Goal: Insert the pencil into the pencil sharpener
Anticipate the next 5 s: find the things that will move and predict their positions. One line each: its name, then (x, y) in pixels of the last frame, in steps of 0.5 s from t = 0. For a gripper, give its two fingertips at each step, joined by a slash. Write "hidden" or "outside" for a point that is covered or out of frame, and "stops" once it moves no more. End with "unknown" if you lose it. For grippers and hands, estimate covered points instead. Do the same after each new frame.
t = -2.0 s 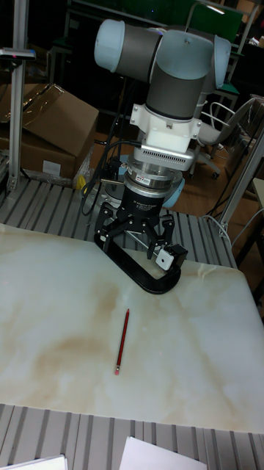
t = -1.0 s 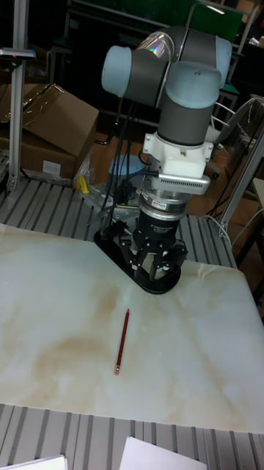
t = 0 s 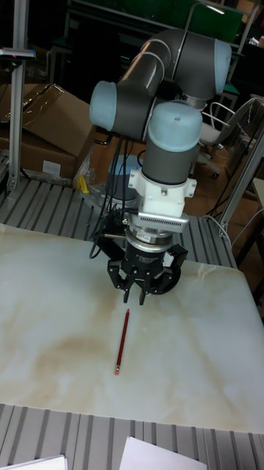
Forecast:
red pencil with pink eraser: (123, 342) (123, 342) (123, 342) (123, 342) (123, 342) (123, 342) (123, 342) (123, 342) (121, 340) (113, 327) (105, 315)
black two-finger gripper: (125, 303)/(141, 305) (116, 313)/(132, 315) (112, 319)/(128, 321) (113, 324)/(129, 327) (114, 330)/(130, 333) (117, 338)/(133, 341) (115, 344)/(131, 346) (116, 347)/(128, 349) (117, 346)/(124, 347) (109, 332)/(115, 334) (101, 319)/(107, 321)

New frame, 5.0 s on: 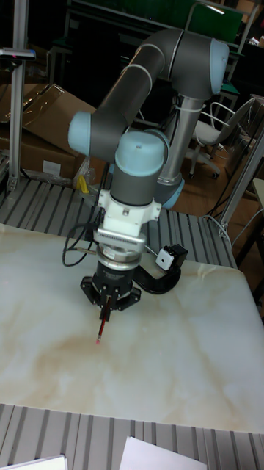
red pencil with pink eraser: (105, 315) (107, 293) (117, 285) (134, 280) (135, 279) (138, 279) (136, 279) (136, 280) (139, 281) (146, 282) (149, 282)
black two-finger gripper: (101, 319)/(107, 321) (102, 297)/(109, 299) (112, 289)/(118, 291) (128, 283)/(134, 286) (130, 283)/(136, 285) (133, 282)/(139, 284) (131, 282)/(137, 284) (131, 284)/(137, 286) (134, 285)/(140, 287) (141, 286)/(147, 288) (143, 286)/(150, 288)

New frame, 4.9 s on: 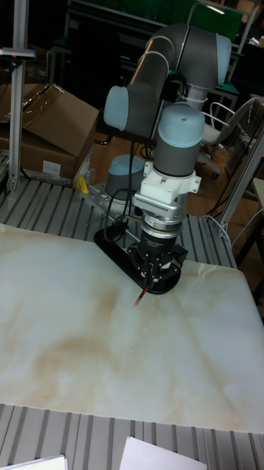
red pencil with pink eraser: (150, 283) (145, 280) (142, 280) (140, 281) (139, 283) (140, 282) (140, 281) (142, 280) (145, 279) (146, 280) (147, 280)
black two-finger gripper: (144, 287)/(151, 289) (140, 283)/(146, 285) (137, 283)/(143, 285) (135, 285)/(141, 287) (134, 286)/(140, 289) (135, 285)/(140, 287) (135, 284)/(141, 286) (137, 283)/(142, 286) (139, 283)/(144, 285) (140, 283)/(146, 285) (141, 283)/(146, 286)

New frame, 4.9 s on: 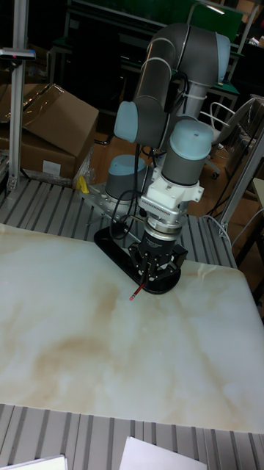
red pencil with pink eraser: (147, 280) (147, 279) (146, 279) (146, 279) (145, 280) (143, 281) (139, 282) (136, 284) (130, 285) (124, 286) (118, 287)
black two-finger gripper: (141, 283)/(146, 286) (141, 283)/(146, 285) (141, 283)/(146, 285) (140, 283)/(146, 285) (140, 283)/(145, 285) (138, 285)/(144, 287) (136, 288)/(142, 288) (135, 290)/(141, 290) (131, 292)/(136, 290) (127, 293)/(130, 290) (123, 294)/(125, 290)

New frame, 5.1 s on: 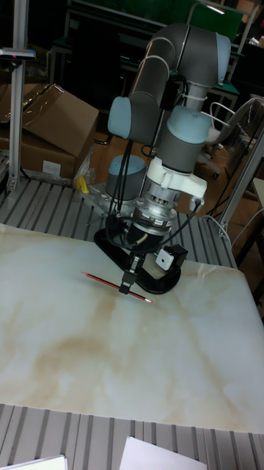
red pencil with pink eraser: (118, 287) (119, 286) (120, 284) (125, 277) (131, 276) (135, 278) (138, 280) (138, 281) (139, 283) (143, 285) (141, 285)
black two-finger gripper: (123, 294)/(125, 290) (123, 292)/(125, 289) (124, 290)/(126, 287) (124, 283)/(130, 282) (128, 281)/(134, 282) (131, 282)/(137, 284) (134, 284)/(140, 286) (134, 285)/(140, 287) (134, 287)/(140, 289) (139, 289)/(145, 291) (136, 289)/(142, 291)

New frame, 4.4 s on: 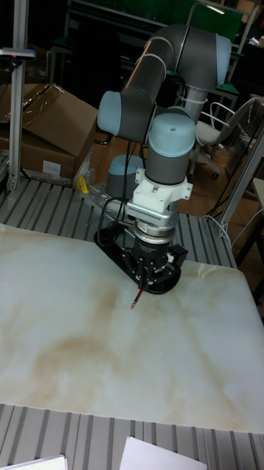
red pencil with pink eraser: (144, 285) (141, 285) (139, 285) (136, 285) (137, 285) (131, 283) (131, 282) (135, 282) (139, 281) (143, 281) (147, 280)
black two-finger gripper: (139, 289)/(146, 291) (137, 289)/(143, 291) (134, 289)/(140, 291) (131, 289)/(137, 291) (132, 289)/(137, 291) (125, 286)/(130, 289) (124, 285)/(130, 288) (129, 285)/(134, 288) (133, 285)/(139, 287) (137, 284)/(143, 286) (141, 283)/(146, 285)

